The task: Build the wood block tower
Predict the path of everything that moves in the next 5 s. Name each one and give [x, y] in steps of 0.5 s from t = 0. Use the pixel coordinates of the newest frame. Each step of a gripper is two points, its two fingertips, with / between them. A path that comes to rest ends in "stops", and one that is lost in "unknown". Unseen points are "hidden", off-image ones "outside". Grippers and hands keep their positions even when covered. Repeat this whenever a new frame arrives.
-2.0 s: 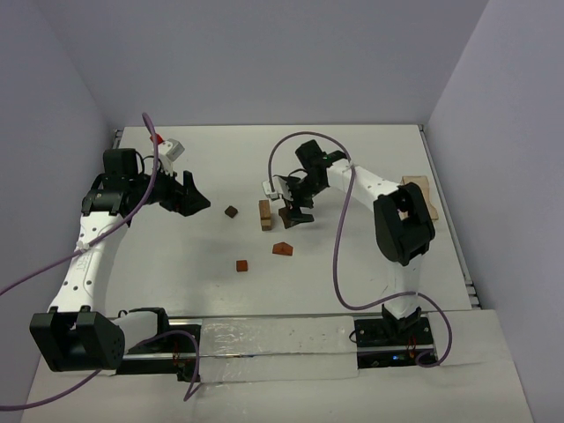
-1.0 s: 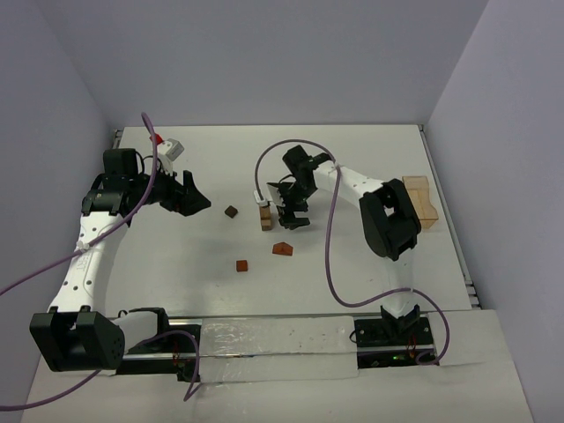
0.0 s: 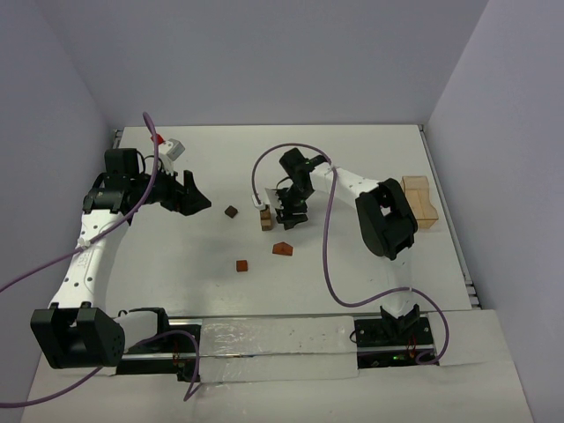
dark brown rectangular block: [285, 217] [286, 214] [284, 201] [277, 199] [269, 200] [264, 202] [264, 205] stops
robot's right gripper: [290, 226]/[283, 210] [292, 222]/[286, 205] [290, 205]/[288, 186] [271, 207]/[269, 187] [267, 209]/[266, 190] [267, 210]/[266, 191] [266, 212]/[266, 194] [267, 214]/[266, 196] stops

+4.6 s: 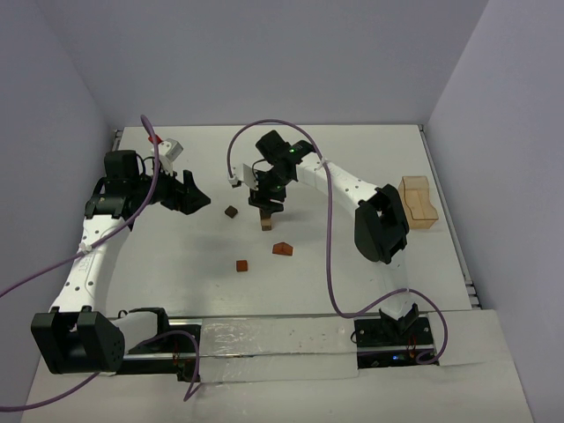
small dark brown cube: [231, 211] [231, 211] [231, 211] [231, 211] [231, 211] [231, 211] [231, 211] [230, 211] [229, 199] [242, 183] [256, 188]
robot's left gripper: [190, 190]/[210, 199] [190, 190]/[210, 199] [191, 189]/[209, 200] [205, 190]/[208, 207] [224, 194]/[222, 211] [227, 200]/[224, 215] [233, 201]/[228, 217] [235, 207]/[233, 214] [229, 196]/[230, 203] [241, 175]/[244, 183] [256, 183]/[258, 191]
robot's right gripper: [266, 214]/[265, 196] [266, 218]/[265, 193] [264, 217]/[264, 191] [277, 196]/[281, 165] [304, 198]/[314, 171] [309, 204]/[319, 179] [310, 206]/[320, 181] [310, 206]/[320, 181] [311, 209]/[322, 185] [315, 210]/[328, 188] [316, 209]/[329, 187]

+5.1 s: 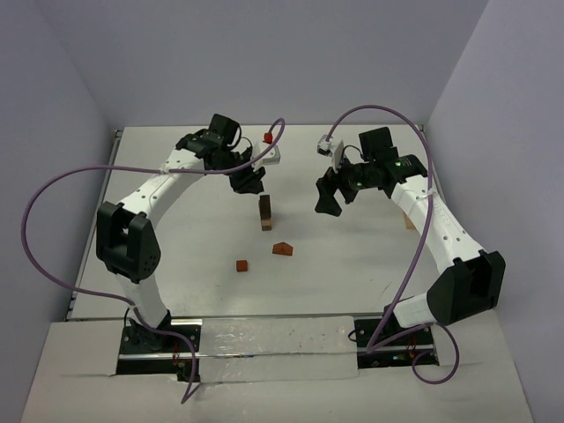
robot's left gripper: [258, 184]/[259, 192] [263, 188]/[264, 196] [263, 194]/[264, 201] [265, 194]/[266, 201] [265, 194]/[266, 202] [265, 191]/[266, 202] [248, 171]/[251, 186] [235, 246]/[235, 263] [240, 257]/[240, 273] [242, 257]/[243, 272] [244, 257]/[245, 270]

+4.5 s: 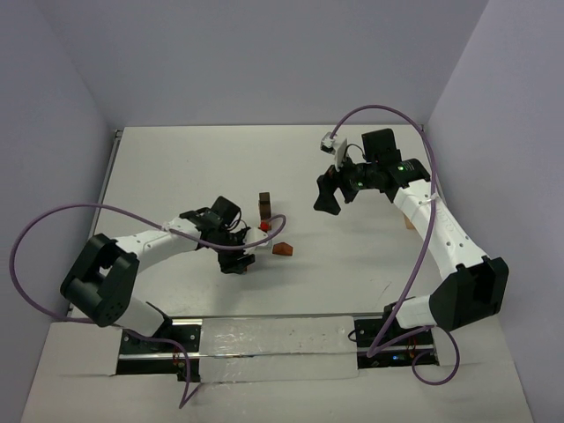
small orange cube: [241, 265] hidden hidden hidden hidden hidden hidden hidden hidden hidden [264, 206]
robot's left gripper: [242, 257]/[243, 272] [244, 257]/[245, 270] [244, 258]/[245, 266] [254, 220]/[255, 229] [263, 208]/[264, 216] [263, 206]/[265, 214] [263, 204]/[265, 212] [265, 202]/[267, 210] [266, 201]/[268, 210] [266, 199]/[269, 213] [257, 178]/[261, 191]

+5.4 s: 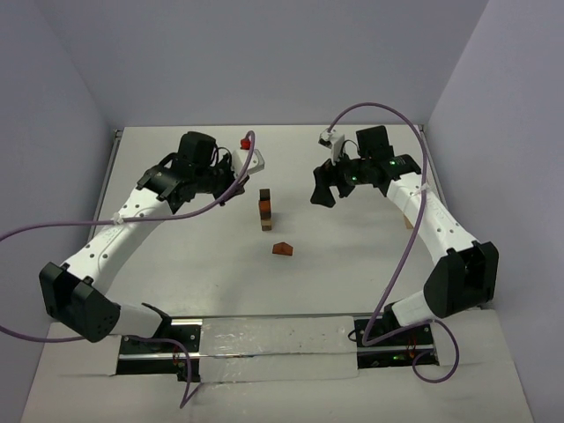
robot's left gripper: [243, 189]/[244, 191] [245, 203]/[245, 203] [252, 201]/[252, 201] [254, 201]/[255, 202] [255, 202]/[257, 204] [255, 200]/[259, 205] [255, 200]/[259, 205] [256, 200]/[259, 205] [256, 201]/[259, 205] [255, 201]/[259, 206] [245, 191]/[247, 193]
robot's right gripper: [311, 200]/[326, 184] [298, 187]/[307, 179] [293, 187]/[302, 180] [293, 186]/[302, 179] [293, 186]/[302, 179] [293, 186]/[302, 180] [293, 186]/[302, 179] [292, 186]/[302, 179] [292, 186]/[302, 179] [292, 186]/[302, 179] [279, 165]/[282, 161]

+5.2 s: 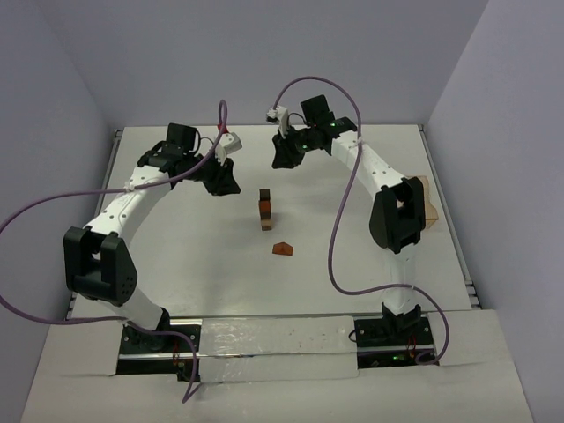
robot's right gripper: [272, 167]/[274, 164] [265, 179]/[266, 175] [262, 181]/[263, 177] [260, 180]/[261, 176] [263, 187]/[264, 180] [262, 187]/[263, 179] [261, 187]/[262, 177] [262, 189]/[263, 177] [262, 190]/[263, 177] [260, 192]/[261, 178] [258, 187]/[260, 173]

